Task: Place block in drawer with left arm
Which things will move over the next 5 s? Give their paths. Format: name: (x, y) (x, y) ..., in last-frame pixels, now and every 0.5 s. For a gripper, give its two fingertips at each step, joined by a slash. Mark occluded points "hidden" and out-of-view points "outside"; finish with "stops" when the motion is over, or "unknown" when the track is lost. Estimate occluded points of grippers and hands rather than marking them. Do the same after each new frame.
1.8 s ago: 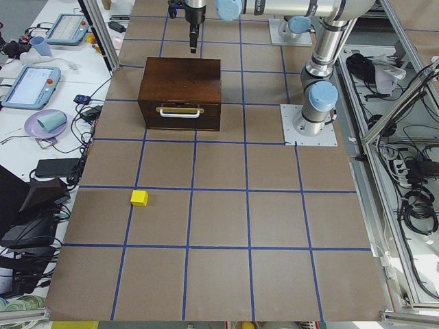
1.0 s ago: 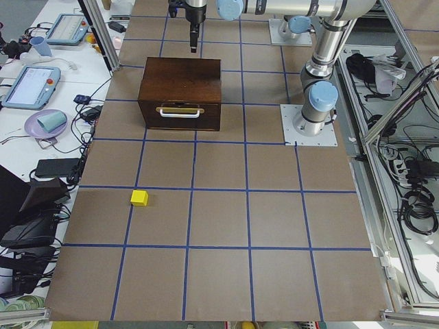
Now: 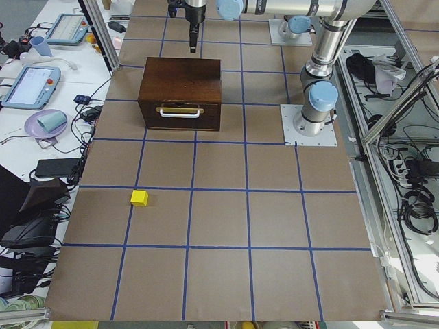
robot's left gripper: (193, 53)/(194, 39) (192, 53)/(193, 39) (186, 70)/(187, 55) (181, 99)/(183, 81) (178, 120)/(181, 101) (178, 130)/(180, 111) (180, 132)/(181, 112) (181, 133)/(182, 114) (181, 134)/(181, 116) (180, 135)/(181, 121) (180, 141)/(180, 126)

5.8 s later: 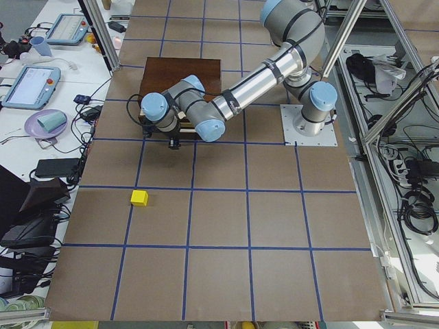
wooden drawer with white handle: (179, 117) (179, 119) (179, 121) (178, 123) stops
robot's left gripper: (179, 145)/(179, 130) (178, 148)/(179, 133) (176, 151)/(178, 136) (176, 154)/(177, 139) (175, 159)/(177, 144) (174, 160)/(177, 145) (162, 169)/(165, 152) (143, 183)/(148, 166) (135, 194)/(140, 177) (133, 201)/(140, 184) (135, 206)/(142, 188)

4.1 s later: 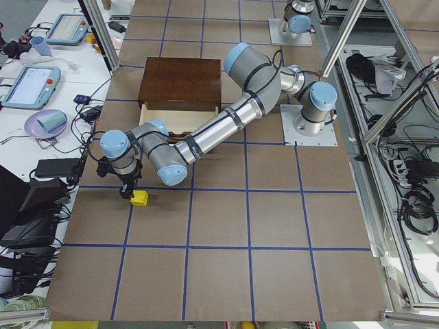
yellow block: (139, 198) (139, 198) (139, 198) (141, 194) (143, 184) (154, 165) (170, 140) (180, 124) stops
robot's left gripper: (133, 196)/(139, 178) (133, 203)/(140, 185) (136, 206)/(143, 189) (137, 204)/(142, 193) (139, 194)/(143, 182) (153, 172)/(157, 160) (173, 145)/(174, 134) (181, 122)/(182, 111) (181, 120)/(182, 110) (181, 125)/(182, 115) (179, 128)/(181, 112)

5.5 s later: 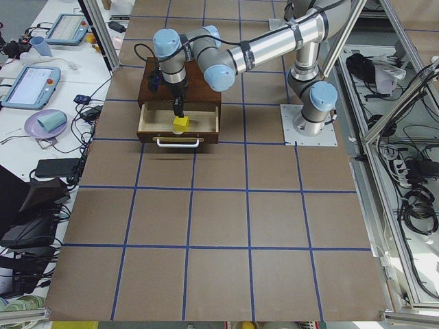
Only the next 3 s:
robot's left gripper: (182, 118)/(184, 100) (195, 97)/(197, 79) (203, 80)/(205, 63) (202, 62)/(203, 48) (203, 55)/(204, 42) stops

